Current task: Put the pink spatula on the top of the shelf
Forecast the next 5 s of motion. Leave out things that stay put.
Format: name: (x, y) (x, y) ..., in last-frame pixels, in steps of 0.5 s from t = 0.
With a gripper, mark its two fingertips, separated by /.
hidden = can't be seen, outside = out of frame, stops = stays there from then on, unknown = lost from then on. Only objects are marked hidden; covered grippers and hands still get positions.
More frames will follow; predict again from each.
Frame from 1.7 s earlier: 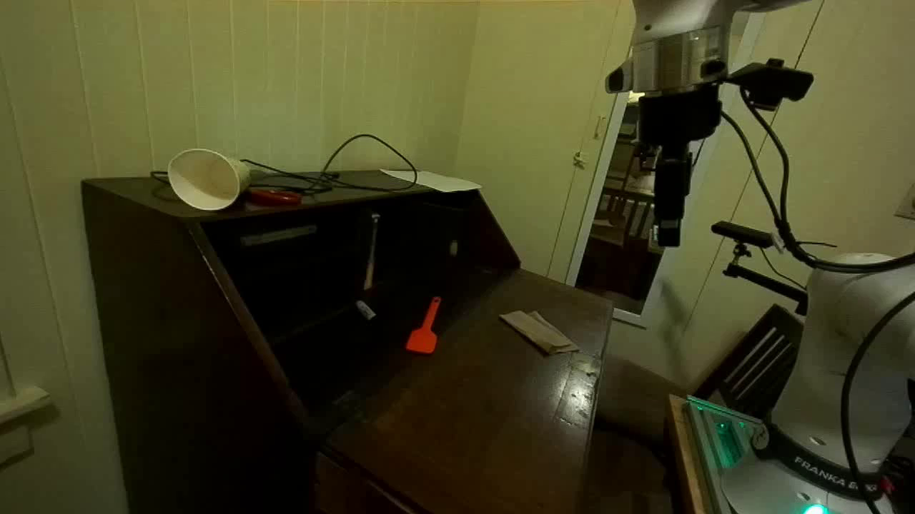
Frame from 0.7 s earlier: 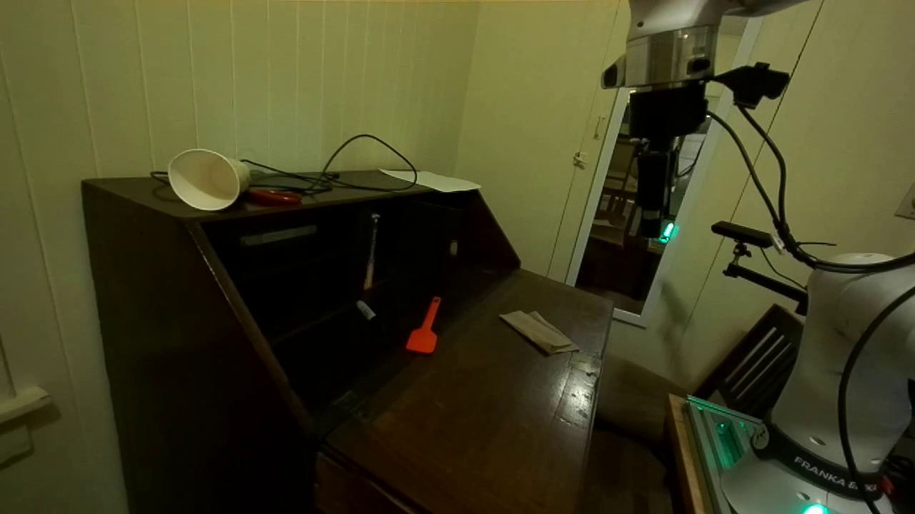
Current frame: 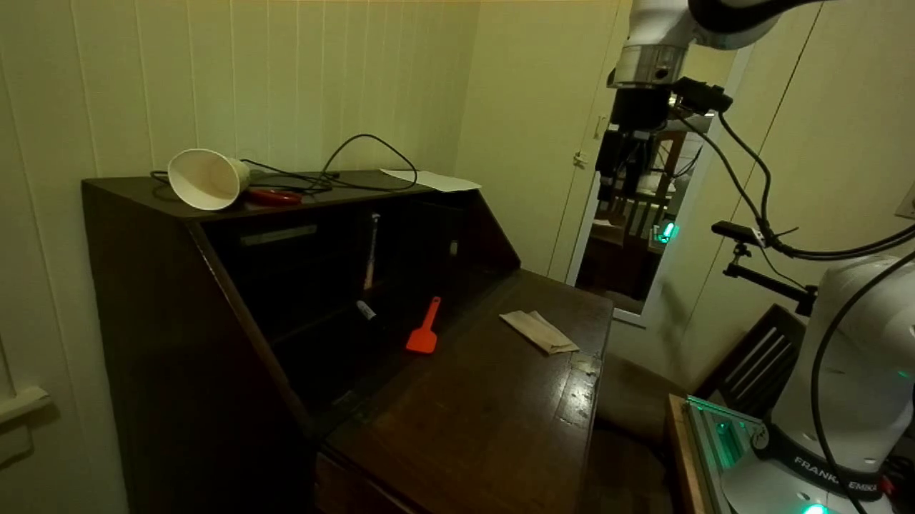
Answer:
gripper: (627, 196)/(604, 200) (617, 199)/(610, 204) (615, 199)/(607, 203) (569, 201)/(542, 201) (522, 214)/(488, 214) (521, 215)/(486, 213) (479, 253)/(441, 250) (440, 285)/(400, 288) (440, 286)/(400, 288) (447, 321)/(408, 319) (453, 326)/(416, 324)

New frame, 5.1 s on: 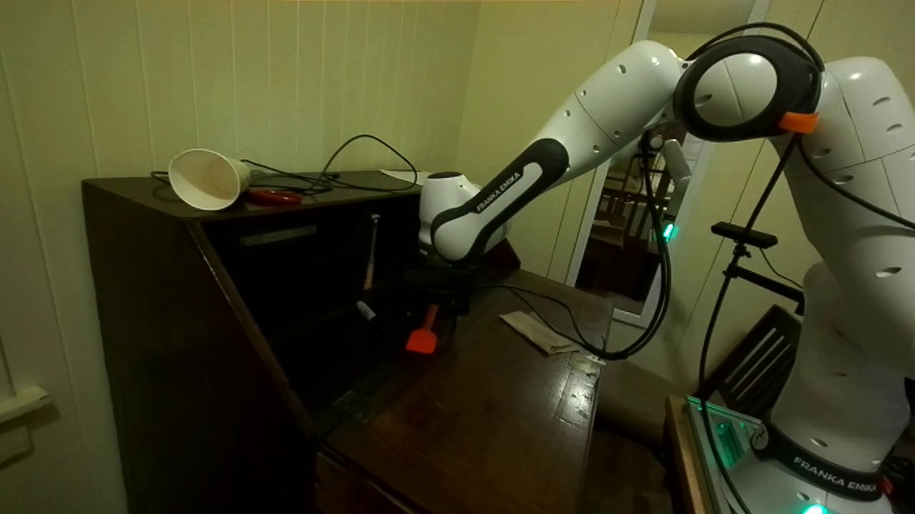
pink-orange spatula: (425, 330) (428, 329) (431, 323) (438, 286) (446, 250) (454, 215) (462, 180) (459, 113) (409, 79) (403, 84) (360, 117)
gripper: (453, 326)/(417, 323) (442, 323)/(423, 321) (435, 321)/(426, 320) (433, 281)/(424, 282) (443, 236)/(434, 237) (461, 205)/(453, 206) (461, 187)/(453, 188) (464, 107)/(456, 105) (411, 70)/(403, 66) (407, 75)/(399, 71) (363, 111)/(355, 107)

